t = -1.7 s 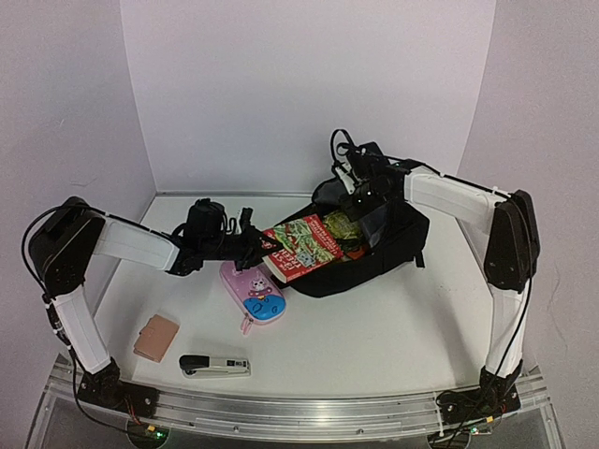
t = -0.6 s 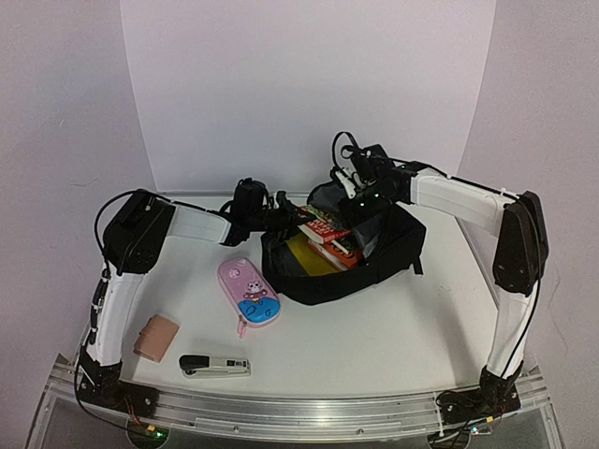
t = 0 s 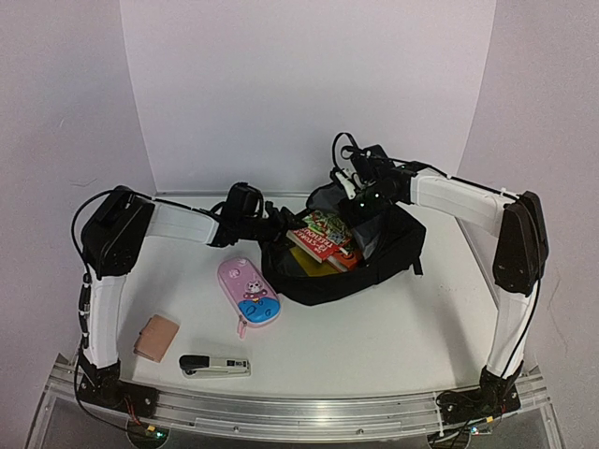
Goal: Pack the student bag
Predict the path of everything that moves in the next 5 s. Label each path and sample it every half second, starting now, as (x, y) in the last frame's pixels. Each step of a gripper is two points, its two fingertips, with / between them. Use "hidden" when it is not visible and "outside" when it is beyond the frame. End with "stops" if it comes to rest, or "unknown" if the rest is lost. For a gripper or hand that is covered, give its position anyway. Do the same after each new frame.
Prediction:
red illustrated paperback book: (321, 236) (323, 236) (325, 236) (325, 236) (339, 235) stops
pink and blue pencil case: (249, 292) (249, 292) (249, 292) (248, 292) (248, 292) (248, 292) (248, 292) (248, 291) (249, 285) (247, 266) (251, 230)
robot's left gripper: (294, 244)/(306, 226) (311, 233)/(316, 225) (301, 236)/(309, 225) (301, 251)/(311, 241) (316, 232)/(325, 222) (260, 251)/(289, 235) (213, 301)/(241, 280) (216, 303)/(235, 280) (233, 290)/(242, 279) (230, 267)/(233, 263) (236, 225)/(238, 221)
robot's right gripper: (343, 219)/(343, 219) (342, 220)/(342, 220) (342, 220)/(342, 220) (341, 221)/(341, 221) (341, 223)/(341, 223) (326, 227)/(349, 218) (302, 231)/(324, 220) (262, 296)/(277, 284) (263, 314)/(276, 304) (262, 303)/(280, 289) (283, 222)/(302, 225)

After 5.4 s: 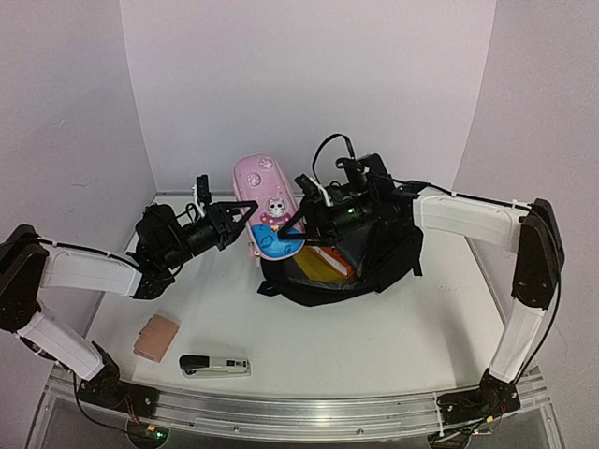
pink and blue pencil case: (269, 207) (286, 209) (319, 260) (323, 302) (321, 305) (291, 277) (262, 250) (258, 245) (261, 247) (280, 248) (318, 249)
robot's left gripper: (254, 208)/(255, 204) (264, 220)/(271, 209) (251, 258)/(264, 258) (273, 282)/(279, 285) (286, 299)/(287, 302) (263, 271)/(268, 268) (235, 250)/(240, 245) (231, 254)/(237, 248) (233, 255)/(238, 249) (252, 261)/(257, 255) (296, 253)/(301, 247)
robot's right gripper: (280, 236)/(292, 242) (299, 241)/(303, 243) (351, 300)/(353, 295) (358, 334)/(358, 328) (356, 332)/(356, 327) (342, 252)/(352, 241) (331, 256)/(349, 243) (337, 257)/(350, 244) (346, 247)/(346, 247) (345, 232)/(345, 232) (338, 234)/(338, 234)

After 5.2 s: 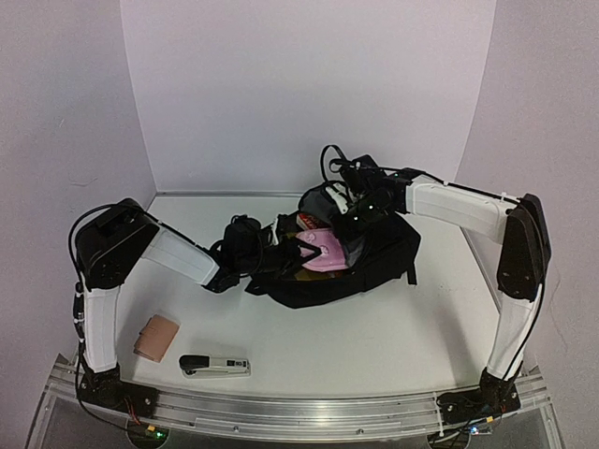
black backpack: (339, 249) (338, 249) (337, 251) (345, 257) (354, 264) (356, 265) (356, 265) (356, 265) (357, 266) (355, 265) (346, 262)
red illustrated paperback book: (330, 230) (329, 231) (330, 234) (339, 242) (349, 249) (350, 250) (350, 250) hidden hidden hidden hidden
pink and blue pencil case: (335, 249) (341, 255) (353, 256) (374, 254) (388, 256) (389, 259) (389, 259) hidden hidden hidden hidden
orange hardcover book: (331, 251) (329, 252) (329, 254) (340, 262) (352, 268) (354, 269) (354, 269) hidden hidden hidden hidden
yellow folder: (315, 258) (314, 259) (314, 262) (326, 269) (339, 277) (341, 279) (341, 279) (341, 279) hidden hidden hidden
robot's left gripper: (315, 258)/(320, 252) (305, 271)/(320, 262) (309, 271)/(318, 267) (345, 260)/(352, 257) (307, 257)/(326, 251) (287, 265)/(308, 257) (270, 272)/(293, 261) (269, 274)/(281, 267) (281, 276)/(282, 276) (283, 276)/(283, 276) (267, 258)/(268, 257)
robot's right gripper: (336, 235)/(336, 235) (334, 237)/(334, 237) (336, 237)/(336, 237) (352, 241)/(352, 241) (378, 249)/(385, 243) (367, 200)/(388, 190) (373, 225)/(383, 222) (363, 251)/(363, 251) (349, 299)/(349, 299) (327, 289)/(327, 289) (312, 284)/(327, 278)

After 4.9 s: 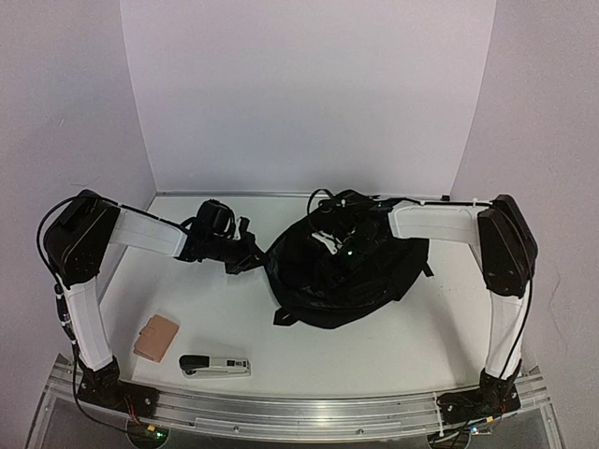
robot's left gripper: (268, 261)/(268, 260) (240, 235)/(255, 227) (318, 237)/(333, 241) (370, 278)/(384, 285) (375, 274)/(388, 281) (376, 276)/(387, 282) (380, 278)/(380, 278) (376, 287)/(376, 287) (347, 307)/(347, 307) (364, 262)/(364, 262) (350, 283)/(350, 283)
robot's right gripper: (314, 288)/(326, 282) (359, 216)/(375, 212) (414, 246)/(427, 254) (406, 262)/(417, 271) (399, 262)/(410, 272) (391, 266)/(401, 276) (389, 268)/(399, 277) (389, 268)/(398, 276) (388, 263)/(398, 272) (393, 251)/(404, 261) (376, 270)/(387, 279)

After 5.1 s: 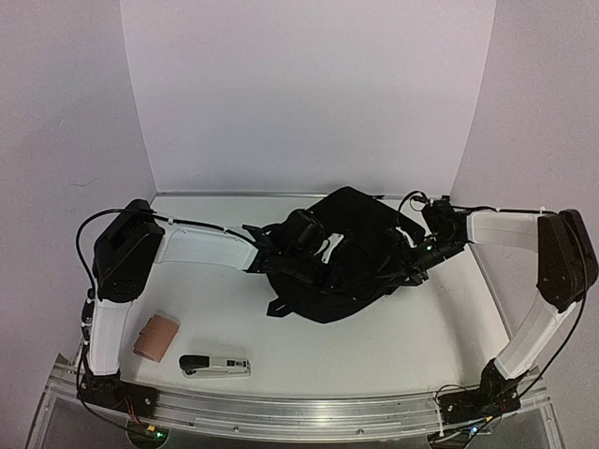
black backpack: (343, 255) (343, 255) (345, 256) (355, 253) (364, 249) (365, 249) (366, 250) (367, 251) (369, 253) (371, 255) (373, 258)
robot's left gripper: (348, 288)/(348, 288) (354, 281)/(354, 281) (350, 290)/(350, 290) (312, 274)/(312, 274) (329, 278)/(329, 278) (328, 268)/(328, 268) (327, 262)/(327, 262) (309, 258)/(309, 258) (306, 258)/(306, 258) (320, 264)/(320, 264) (305, 251)/(305, 251)
robot's right gripper: (374, 275)/(385, 283) (378, 288)/(390, 293) (373, 293)/(373, 293) (406, 284)/(406, 284) (414, 252)/(421, 253) (372, 256)/(383, 248) (346, 291)/(357, 281) (360, 285)/(360, 285) (373, 304)/(382, 291) (333, 283)/(344, 272) (338, 286)/(338, 286)

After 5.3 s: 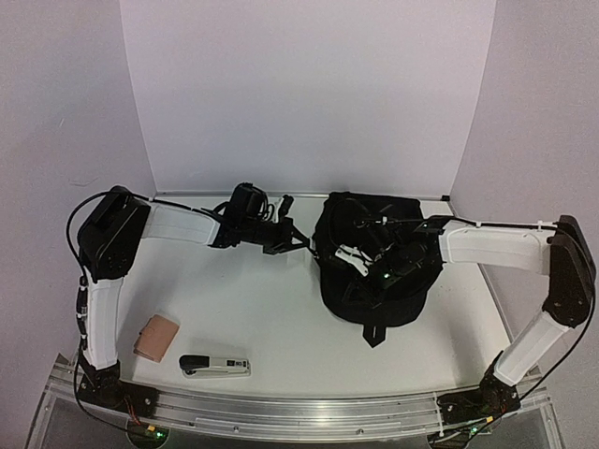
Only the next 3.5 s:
black backpack: (374, 259) (367, 261) (362, 262) (361, 263) (358, 267) (329, 293) (329, 298) (330, 299)
robot's left gripper: (307, 242)/(307, 242) (312, 231)/(312, 231) (272, 229)/(287, 221) (288, 260)/(307, 255) (303, 284)/(303, 284) (264, 227)/(277, 218) (264, 283)/(284, 277) (290, 262)/(296, 259)
robot's right gripper: (344, 301)/(344, 301) (338, 306)/(338, 306) (301, 254)/(314, 242) (349, 232)/(369, 219) (355, 269)/(370, 257) (321, 272)/(338, 253) (355, 251)/(373, 241) (369, 267)/(378, 262)

